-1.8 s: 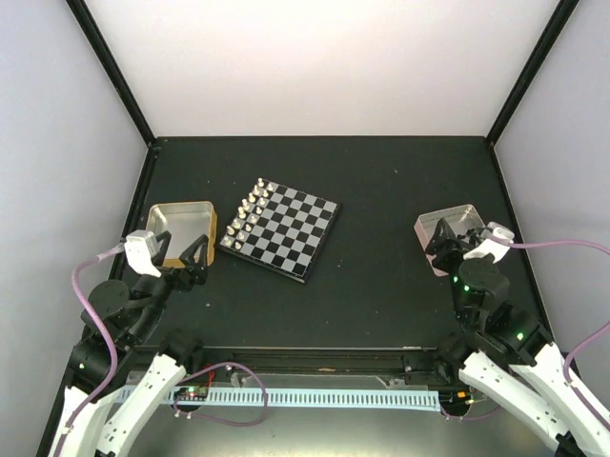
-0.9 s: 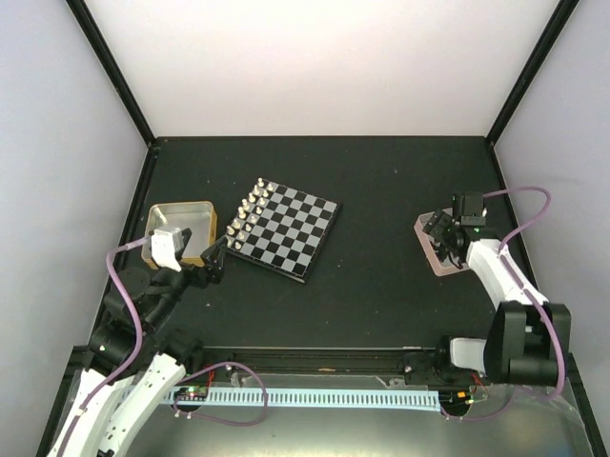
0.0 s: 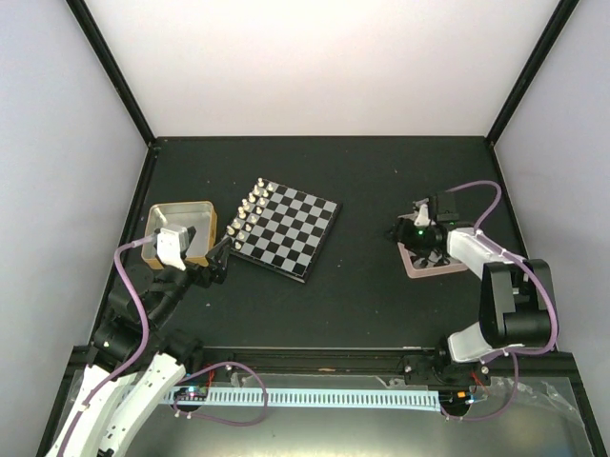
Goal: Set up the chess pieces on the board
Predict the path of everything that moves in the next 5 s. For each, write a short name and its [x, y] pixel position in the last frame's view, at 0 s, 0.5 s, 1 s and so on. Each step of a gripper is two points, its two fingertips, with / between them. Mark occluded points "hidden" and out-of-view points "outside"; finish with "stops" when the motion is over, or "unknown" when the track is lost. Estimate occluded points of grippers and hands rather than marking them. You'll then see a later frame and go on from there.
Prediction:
pink tray: [434, 243] [408, 249] [383, 254] [376, 256] stops
left gripper: [193, 228]/[231, 238] [206, 228]/[242, 240] [219, 229]/[252, 241] [239, 227]/[265, 239] [241, 227]/[264, 235] [233, 228]/[257, 235] [225, 235]/[249, 239] [217, 245]/[241, 245] stops
right gripper: [390, 231]/[398, 238] [368, 235]/[375, 242] [346, 239]/[352, 246] [350, 240]/[355, 255] [355, 244]/[359, 257] [356, 245]/[360, 254] [344, 224]/[348, 231] [328, 204]/[332, 210] [323, 202]/[328, 208] [331, 204]/[337, 211] [344, 208]/[351, 217]

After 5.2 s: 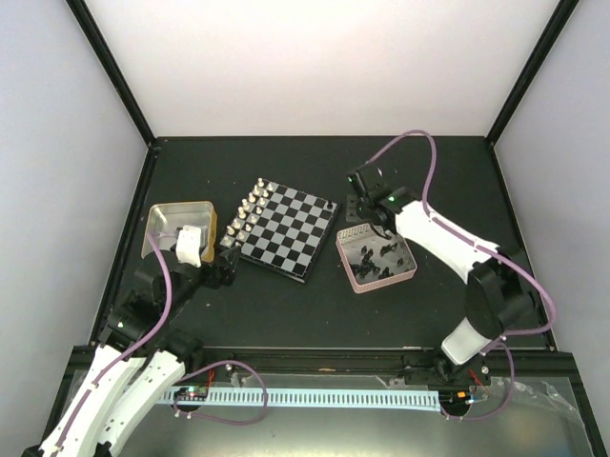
right gripper: [351, 210]/[357, 219] [357, 244]/[364, 253] [358, 248]/[364, 254] [349, 229]/[354, 235] [340, 209]/[344, 215] [320, 197]/[325, 203] [314, 201]/[319, 206] [313, 202]/[318, 207] [313, 202]/[318, 207] [311, 201]/[318, 207] [327, 204]/[334, 211]

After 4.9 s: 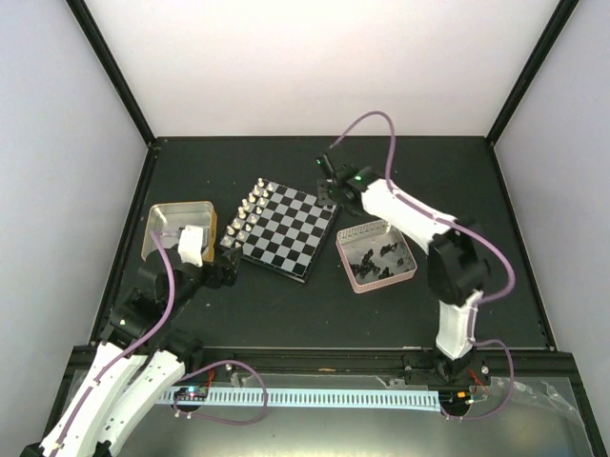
left gripper: [218, 247]/[242, 248] [224, 235]/[253, 251] [225, 234]/[254, 251] [226, 226]/[257, 240] [223, 220]/[255, 231] [219, 215]/[252, 224] [215, 210]/[250, 218] stops
right gripper: [321, 197]/[328, 204] [368, 248]/[374, 258] [363, 256]/[371, 263] [363, 257]/[369, 262] [359, 248]/[365, 253] [354, 236]/[360, 242] [342, 216]/[348, 222] [316, 205]/[321, 210] [311, 211]/[315, 215] stops

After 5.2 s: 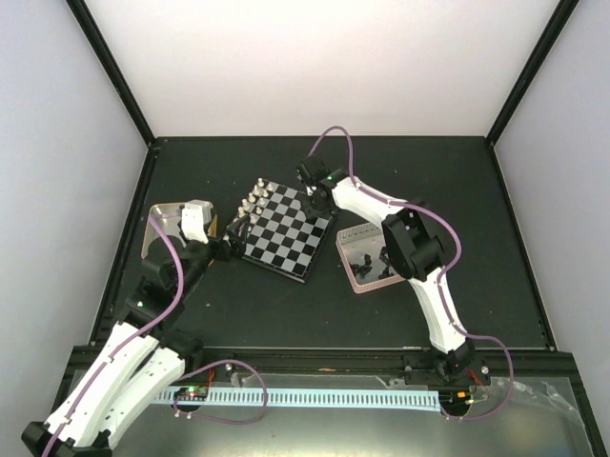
left gripper: [215, 209]/[250, 217] [215, 209]/[250, 217] [231, 218]/[262, 229] [281, 211]/[288, 224] [313, 201]/[311, 213] [317, 204]/[314, 215] [318, 205]/[314, 215] [318, 205]/[314, 216] [318, 207]/[314, 216] stops
right gripper: [309, 209]/[316, 215] [308, 203]/[315, 209] [357, 226]/[364, 234] [357, 232]/[364, 240] [366, 246]/[372, 254] stops

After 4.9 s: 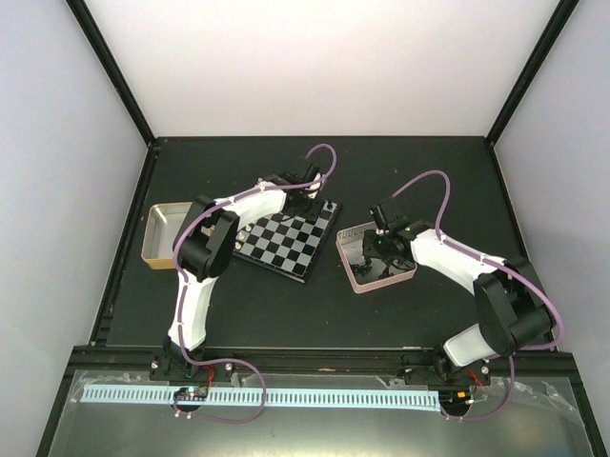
tall black chess piece: hidden hidden hidden hidden hidden hidden hidden [347, 234] [337, 236] [333, 237] [327, 234]
left gripper: [316, 210]/[313, 218] [316, 209]/[313, 217] [317, 209]/[313, 220] [307, 203]/[303, 215] [296, 213]/[293, 226] [300, 215]/[296, 228] [312, 216]/[308, 228] [323, 216]/[321, 229] [336, 225]/[333, 234] [335, 232]/[331, 238] [329, 231]/[325, 237]
right gripper: [367, 249]/[374, 257] [367, 249]/[374, 257] [366, 249]/[373, 258] [374, 248]/[381, 256] [379, 252]/[387, 259] [379, 256]/[387, 262] [365, 247]/[370, 253] [351, 238]/[352, 244] [336, 237]/[337, 243] [336, 238]/[337, 247] [338, 238]/[341, 253]

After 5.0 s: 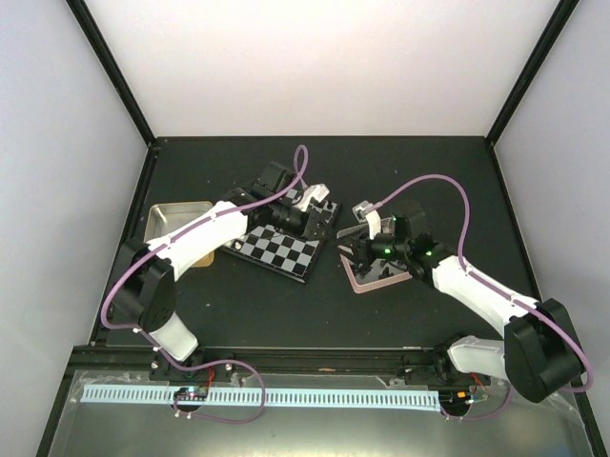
tall black chess piece: [328, 234] [309, 229] hidden hidden hidden hidden [315, 228] stops
left gripper: [330, 231]/[326, 237] [311, 225]/[308, 231] [312, 227]/[308, 234] [315, 227]/[311, 234] [318, 226]/[314, 232] [320, 223]/[314, 233] [323, 216]/[317, 228] [308, 214]/[304, 227] stops
right gripper: [338, 238]/[340, 252] [340, 241]/[354, 267] [345, 240]/[357, 266] [346, 240]/[358, 265] [346, 240]/[358, 265] [348, 239]/[359, 264] [355, 237]/[364, 261] [362, 245]/[368, 261] [364, 248]/[368, 260] [363, 248]/[365, 257] [358, 242]/[360, 249]

